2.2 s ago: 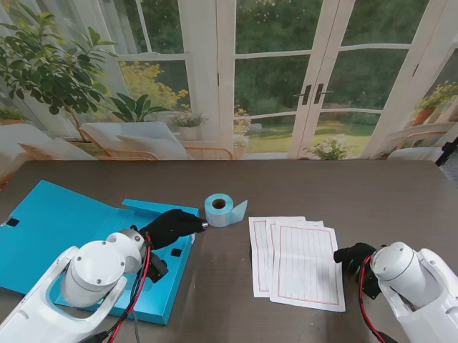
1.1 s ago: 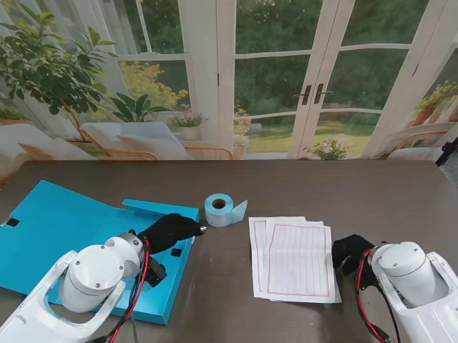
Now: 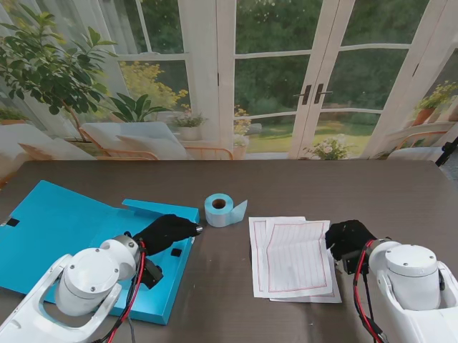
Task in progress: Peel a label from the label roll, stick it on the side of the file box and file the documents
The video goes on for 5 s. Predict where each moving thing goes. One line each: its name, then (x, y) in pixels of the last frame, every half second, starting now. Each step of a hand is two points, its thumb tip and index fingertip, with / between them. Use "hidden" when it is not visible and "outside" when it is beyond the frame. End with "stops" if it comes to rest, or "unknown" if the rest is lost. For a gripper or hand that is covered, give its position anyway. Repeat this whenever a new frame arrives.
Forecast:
red-lined paper sheet: (296, 257) (293, 257) (287, 258) (283, 260) (279, 263) (277, 264) (277, 264) (277, 262) (271, 261) (265, 260) (259, 259)
left hand: (201, 229)/(194, 234) (199, 230)/(192, 234) (195, 232)/(189, 236) (193, 233)/(187, 237) (191, 234)/(184, 238) stops
right hand: (326, 236)/(327, 247) (325, 237)/(323, 249) (321, 239)/(319, 253) (318, 243)/(317, 256) (316, 246)/(314, 259) (323, 247)/(318, 262) (314, 253)/(311, 278) (318, 251)/(315, 273) (312, 251)/(308, 269) (306, 250)/(300, 264) (301, 250)/(292, 260)

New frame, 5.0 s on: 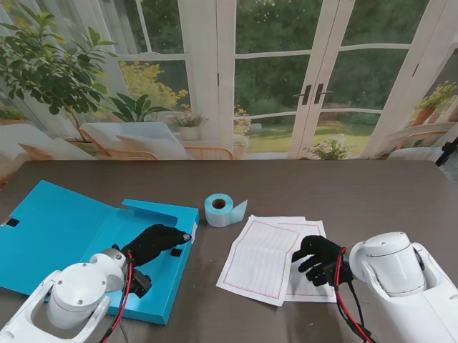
red-lined paper sheet: (259, 259) (252, 258) (245, 256) (249, 254) (258, 248) (258, 240) (254, 242) (254, 245) (256, 246) (255, 239) (257, 226)
left hand: (190, 237)/(182, 241) (189, 238)/(182, 241) (188, 239)/(181, 242) (190, 238)/(183, 241) (199, 235)/(193, 237) (216, 225)/(210, 228) (228, 212)/(230, 221) (229, 213)/(233, 226) (224, 220)/(226, 235) (232, 218)/(233, 228) (235, 210)/(235, 219)
right hand: (301, 250)/(292, 260) (286, 251)/(284, 257) (271, 252)/(275, 254) (276, 240)/(279, 248) (286, 228)/(289, 237) (291, 217)/(292, 227) (288, 219)/(290, 228) (285, 219)/(287, 228) (282, 214)/(284, 224) stops

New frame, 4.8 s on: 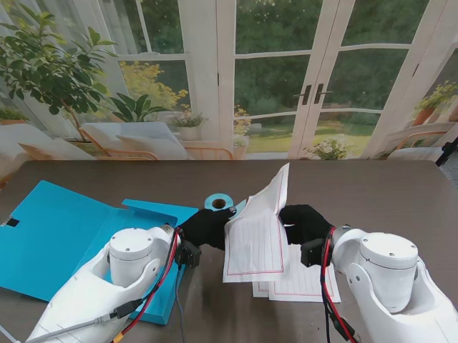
red-lined paper sheet: (257, 230) (256, 218) (249, 221) (231, 214) (181, 213) (144, 229) (132, 238) (133, 244) (130, 250) (133, 256) (137, 258)
left hand: (235, 209)/(237, 221) (235, 210)/(233, 214) (229, 206)/(226, 199) (213, 196)/(207, 186) (162, 196)/(155, 186) (130, 210)/(122, 202) (117, 224)/(108, 217) (122, 234)/(112, 225) (118, 248)/(110, 235) (124, 248)/(114, 241) (129, 238)/(119, 234)
right hand: (278, 214)/(282, 222) (280, 217)/(284, 223) (285, 221)/(285, 229) (276, 218)/(277, 229) (278, 215)/(283, 225) (277, 217)/(281, 228) (279, 215)/(282, 227) (281, 216)/(285, 227) (281, 218)/(285, 229) (280, 220)/(283, 231) (285, 225)/(289, 234)

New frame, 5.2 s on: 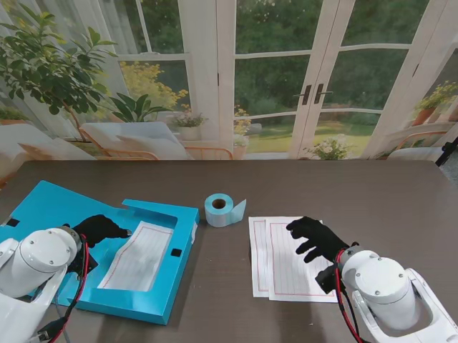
red-lined paper sheet: (299, 259) (299, 259) (299, 259) (299, 259) (299, 259) (299, 259) (298, 259) (290, 259) (283, 259) (275, 260) (270, 262)
left hand: (130, 233)/(121, 230) (142, 214)/(135, 205) (158, 216)/(155, 204) (161, 219)/(159, 208) (162, 220)/(161, 210) (165, 222)/(163, 212) (165, 222)/(164, 213) (165, 222)/(164, 214) (165, 224)/(164, 215) stops
right hand: (287, 227)/(293, 234) (309, 244)/(315, 242) (312, 251)/(330, 253) (312, 255)/(326, 263) (315, 247)/(326, 257) (318, 242)/(331, 250) (317, 243)/(331, 250) (317, 242)/(325, 254) (309, 243)/(316, 255) (301, 244)/(308, 256) (306, 247)/(308, 259)

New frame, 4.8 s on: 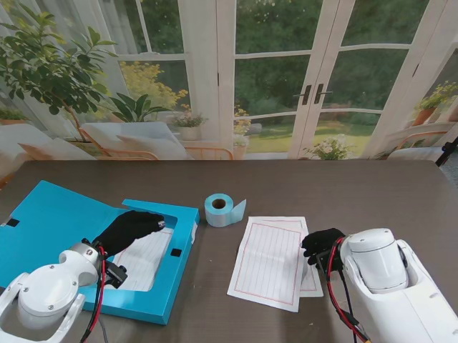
red-lined paper sheet: (270, 262) (270, 262) (270, 262) (267, 260) (251, 258) (245, 255) (244, 255) (245, 255) (247, 252) (250, 247) (250, 238)
left hand: (164, 224)/(163, 217) (164, 224)/(163, 218) (164, 224)/(163, 219) (164, 224)/(164, 219) (165, 224)/(164, 219) (165, 225)/(164, 219) (165, 225)/(163, 220) (164, 225)/(163, 220) (166, 222)/(165, 217) (176, 216)/(175, 210) (197, 212)/(193, 211)
right hand: (302, 245)/(304, 255) (313, 250)/(316, 268) (302, 253)/(306, 268) (300, 247)/(299, 261) (288, 249)/(283, 258) (269, 245)/(275, 256) (262, 243)/(270, 252) (268, 243)/(272, 248) (272, 231)/(275, 238) (275, 224)/(277, 230) (277, 214)/(280, 221)

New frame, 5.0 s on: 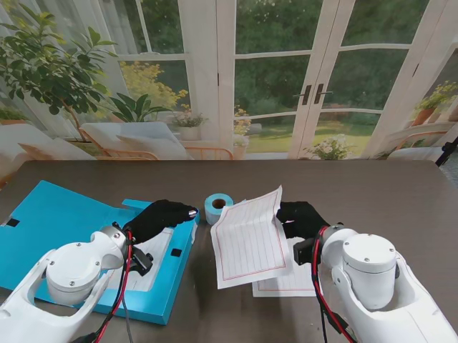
red-lined paper sheet: (250, 238) (249, 231) (245, 225) (242, 216) (239, 210) (221, 218) (192, 223) (153, 225) (132, 235) (124, 242) (134, 247)
left hand: (197, 212)/(193, 211) (204, 220)/(200, 229) (213, 221)/(212, 227) (217, 214)/(213, 216) (216, 206)/(210, 202) (203, 201)/(196, 195) (176, 199)/(169, 191) (138, 201)/(130, 194) (117, 217)/(109, 210) (110, 230)/(102, 223) (120, 240)/(111, 231)
right hand: (277, 214)/(280, 221) (276, 205)/(279, 211) (273, 199)/(277, 204) (270, 206)/(275, 211) (268, 211)/(273, 217) (262, 207)/(268, 214) (263, 210)/(261, 207) (268, 219)/(258, 203) (269, 221)/(258, 205) (270, 223)/(259, 207) (273, 224)/(262, 208)

